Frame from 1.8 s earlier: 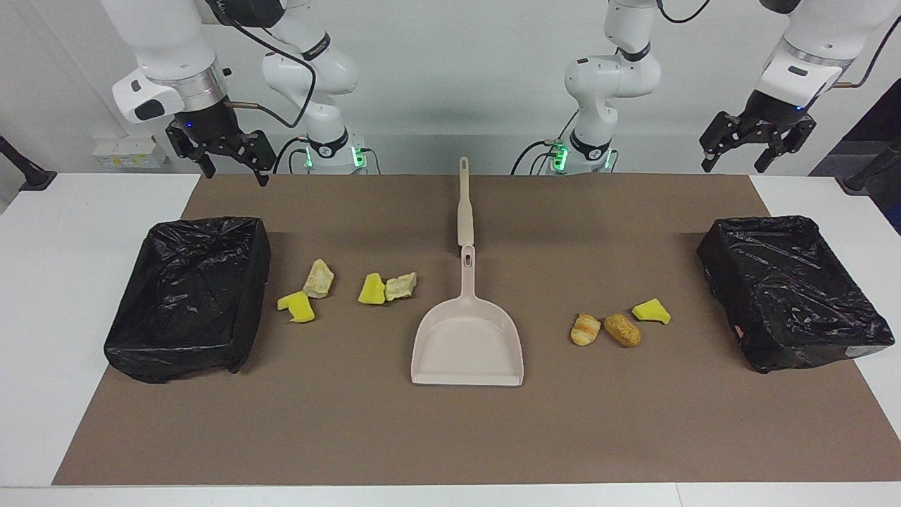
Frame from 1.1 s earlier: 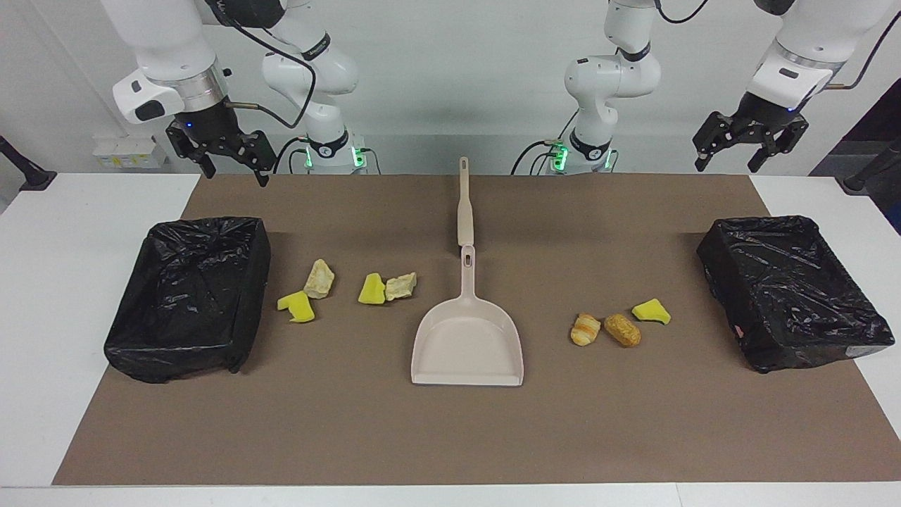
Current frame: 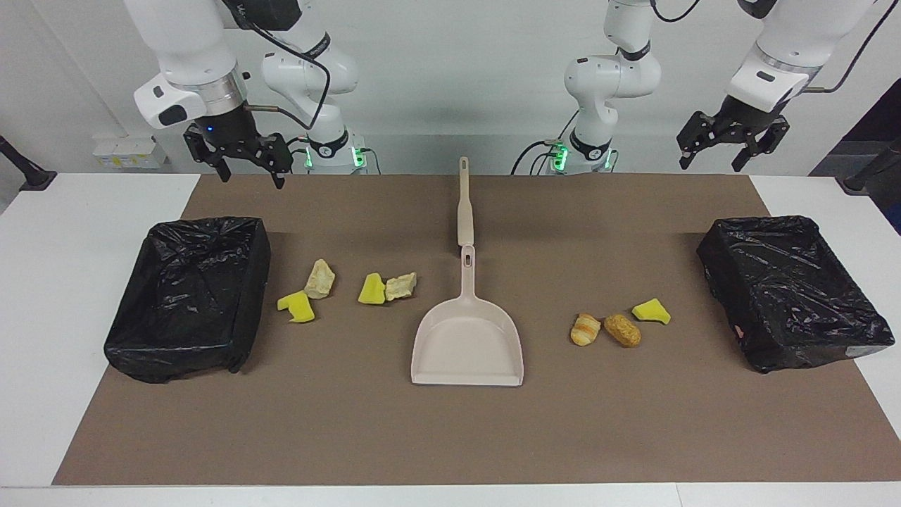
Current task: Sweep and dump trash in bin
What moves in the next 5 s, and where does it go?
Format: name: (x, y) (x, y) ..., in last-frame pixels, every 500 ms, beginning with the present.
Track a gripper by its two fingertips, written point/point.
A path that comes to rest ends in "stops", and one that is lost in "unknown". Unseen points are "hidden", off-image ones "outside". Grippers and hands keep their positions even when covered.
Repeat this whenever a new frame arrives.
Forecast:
beige dustpan: (467, 337) (467, 337) (467, 337) (467, 337) (467, 337) (467, 337) (477, 337) (475, 329) (468, 323) (466, 318) (473, 320)
robot's left gripper: (685, 166)/(734, 167) (683, 163)/(731, 165) (681, 163)/(729, 165) (678, 161)/(726, 163) (678, 161)/(726, 163) (661, 162)/(708, 166) (609, 147)/(652, 155) (536, 142)/(574, 149) (483, 156)/(518, 161) (452, 191)/(485, 193) (447, 186)/(480, 190)
robot's right gripper: (242, 188)/(292, 194) (367, 233)/(413, 239) (430, 261)/(474, 263) (457, 285)/(493, 286) (460, 289)/(480, 290) (462, 289)/(475, 290) (448, 292)/(461, 288) (428, 305)/(436, 296) (409, 312)/(411, 300) (411, 313)/(411, 301) (424, 317)/(425, 305)

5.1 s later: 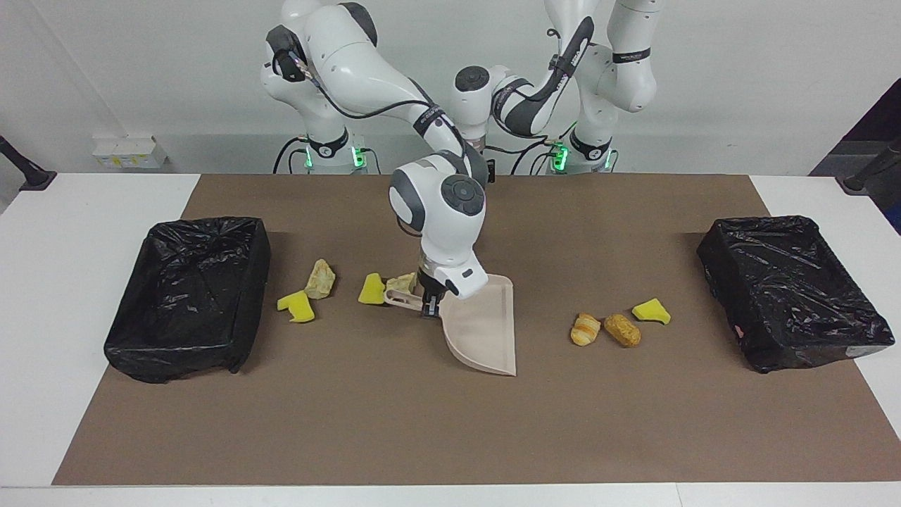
beige hand brush with black bristles: hidden hidden hidden (510, 192) (599, 210) (647, 250) (690, 289) (643, 293) (586, 300) (547, 289) (561, 282)
small striped croissant: (584, 330) (584, 330) (584, 330) (584, 330) (584, 330) (584, 330) (584, 330) (583, 330) (548, 338) (503, 333) (482, 330)
brown potato: (622, 330) (622, 330) (622, 330) (622, 330) (622, 330) (622, 330) (622, 330) (620, 330) (570, 331) (525, 326) (505, 323)
yellow and green sponge piece: (650, 311) (650, 311) (650, 311) (650, 311) (650, 311) (650, 311) (650, 311) (620, 306) (563, 307) (521, 299) (535, 297)
robot's left gripper: (447, 187)/(479, 190) (450, 188)/(477, 190) (470, 182)/(478, 183) (519, 154)/(528, 156) (592, 166)/(602, 167) (667, 219)/(677, 217) (668, 253)/(678, 252) (615, 257)/(625, 257) (549, 259)/(558, 260) (522, 247)/(531, 248) (563, 233)/(572, 233)

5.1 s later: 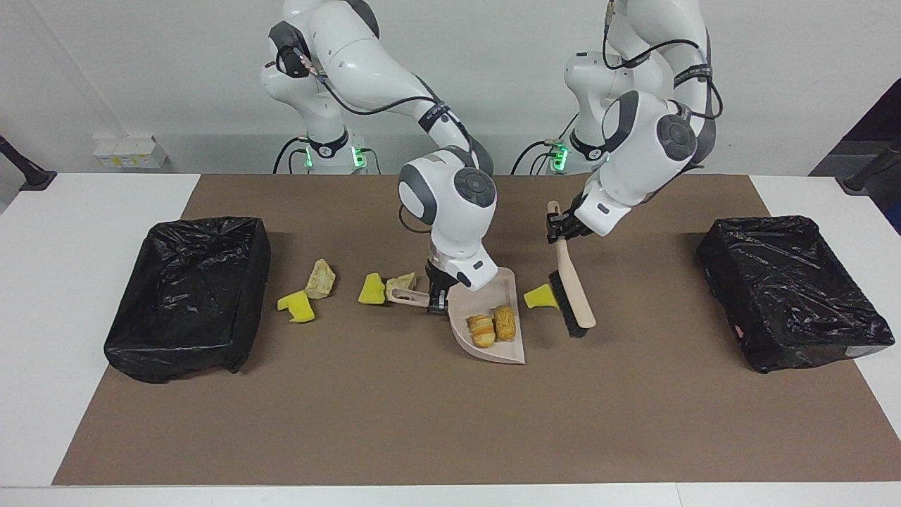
beige hand brush with black bristles: (569, 282) (578, 289) (532, 278) (526, 259) (525, 240) (533, 230) (582, 249) (597, 229) (562, 226) (535, 251) (514, 251)
yellow and green sponge piece: (542, 297) (552, 307) (508, 291) (503, 281) (503, 278) (511, 275) (560, 280) (560, 280) (560, 281) (539, 311) (538, 315)
robot's left gripper: (566, 230)/(575, 230) (557, 250)/(567, 250) (515, 243)/(524, 242) (515, 214)/(524, 214) (519, 197)/(528, 197) (543, 193)/(553, 193) (565, 207)/(575, 207) (576, 192)/(585, 190) (548, 195)/(557, 194) (524, 217)/(533, 218) (508, 206)/(517, 208)

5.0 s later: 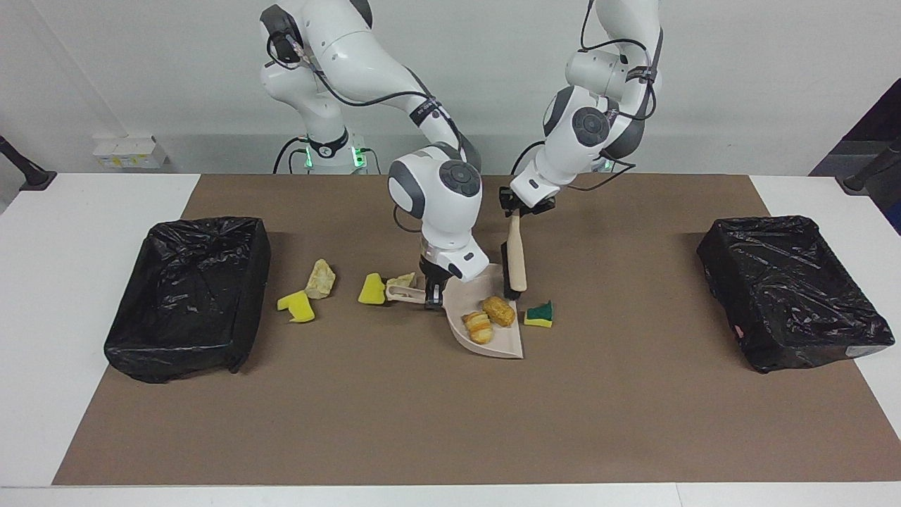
beige dustpan: (479, 308) (479, 308) (479, 308) (479, 308) (478, 309) (475, 310) (477, 308) (480, 308) (478, 308) (460, 304) (351, 282)
beige hand brush with black bristles: (514, 251) (542, 252) (567, 284) (540, 280) (527, 262) (527, 257) (515, 254) (513, 230) (516, 212) (524, 207) (513, 211)
small striped croissant: (477, 327) (477, 327) (477, 327) (475, 327) (469, 327) (467, 328) (470, 327) (473, 325) (471, 325) (448, 322) (341, 301)
brown potato: (498, 310) (498, 310) (498, 310) (488, 306) (468, 300) (465, 301) (468, 300) (469, 300) (467, 300) (448, 294) (344, 272)
yellow and green sponge piece: (538, 315) (538, 315) (533, 315) (518, 307) (504, 290) (505, 290) (495, 290) (493, 282) (492, 282) (477, 277) (374, 253)
robot's left gripper: (508, 206)/(517, 208) (564, 230)/(574, 230) (546, 252)/(555, 253) (517, 239)/(526, 241) (521, 222)/(531, 223) (517, 222)/(526, 222) (508, 218)/(517, 219) (508, 192)/(517, 193) (515, 170)/(524, 171) (531, 159)/(541, 160) (503, 173)/(513, 172)
robot's right gripper: (429, 309)/(429, 298) (430, 309)/(429, 298) (430, 309)/(430, 297) (429, 309)/(429, 297) (428, 309)/(428, 298) (427, 311)/(427, 300) (428, 309)/(429, 299) (429, 309)/(429, 298) (427, 309)/(428, 298) (384, 293)/(386, 282) (292, 272)/(296, 260)

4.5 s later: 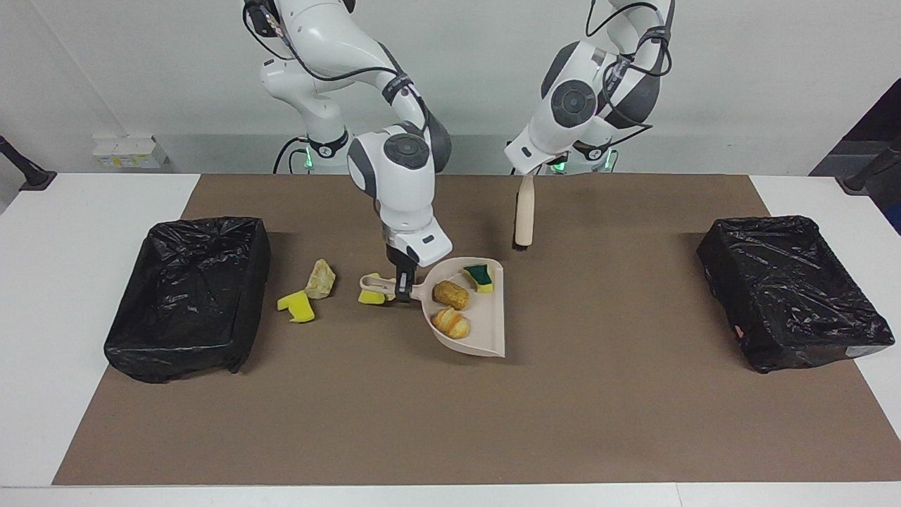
beige dustpan: (462, 304) (353, 282) (245, 260) (190, 261) (149, 265) (146, 271) (150, 273) (183, 287) (206, 297) (338, 328) (421, 346)
beige hand brush with black bristles: (524, 207) (513, 211) (503, 215) (504, 219) (506, 223) (505, 224) stops
small striped croissant: (450, 323) (344, 301) (237, 279) (181, 281) (150, 286) (197, 298) (231, 300) hidden hidden (231, 300) (231, 300)
brown potato: (450, 294) (346, 272) (241, 250) (188, 250) (159, 255) (199, 268) (213, 263) hidden hidden (210, 265) (210, 265)
yellow and green sponge piece: (479, 277) (376, 254) (273, 230) (218, 234) (179, 240) (195, 254) (211, 275) hidden hidden (211, 296) (211, 296)
robot's left gripper: (531, 159)/(541, 160) (503, 173)/(513, 172) (493, 182)/(502, 182) (494, 188)/(503, 187) (495, 192)/(504, 192) (493, 193)/(509, 192) (494, 193)/(509, 192) (491, 192)/(513, 191) (514, 202)/(549, 199) (587, 210)/(625, 207) (660, 198)/(704, 197)
robot's right gripper: (385, 294)/(388, 283) (294, 273)/(298, 261) (185, 261)/(191, 249) (96, 252)/(103, 240) (77, 257)/(81, 244) (78, 253)/(83, 240) (69, 250)/(74, 237) (95, 255)/(104, 244) (186, 276)/(199, 267) (328, 282)/(343, 278) (432, 290)/(447, 290)

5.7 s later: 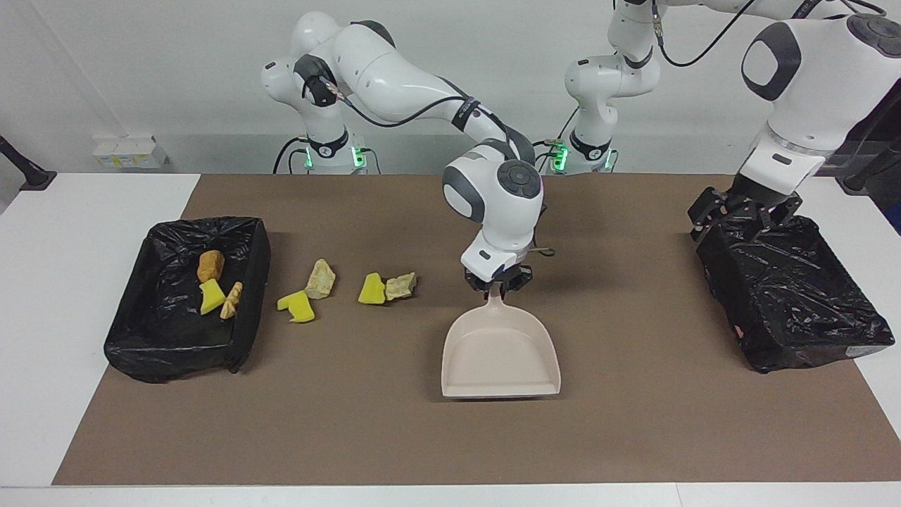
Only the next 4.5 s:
beige hand brush with black bristles: hidden hidden hidden (498, 224) (498, 224) (498, 224) (498, 224) (492, 221) (458, 209) (402, 203)
robot's left gripper: (698, 238)/(747, 238) (705, 247)/(754, 248) (701, 247)/(751, 248) (670, 257)/(718, 258) (664, 260)/(712, 261) (664, 260)/(712, 261) (664, 260)/(712, 261) (664, 260)/(712, 261) (628, 260)/(677, 263) (517, 280)/(560, 282)
robot's right gripper: (487, 298)/(500, 298) (491, 295)/(512, 295) (480, 285)/(522, 286) (490, 215)/(529, 220) (488, 187)/(521, 194) (489, 179)/(519, 184) (501, 187)/(517, 189) (503, 188)/(512, 190) (469, 170)/(478, 173) (398, 173)/(406, 177)

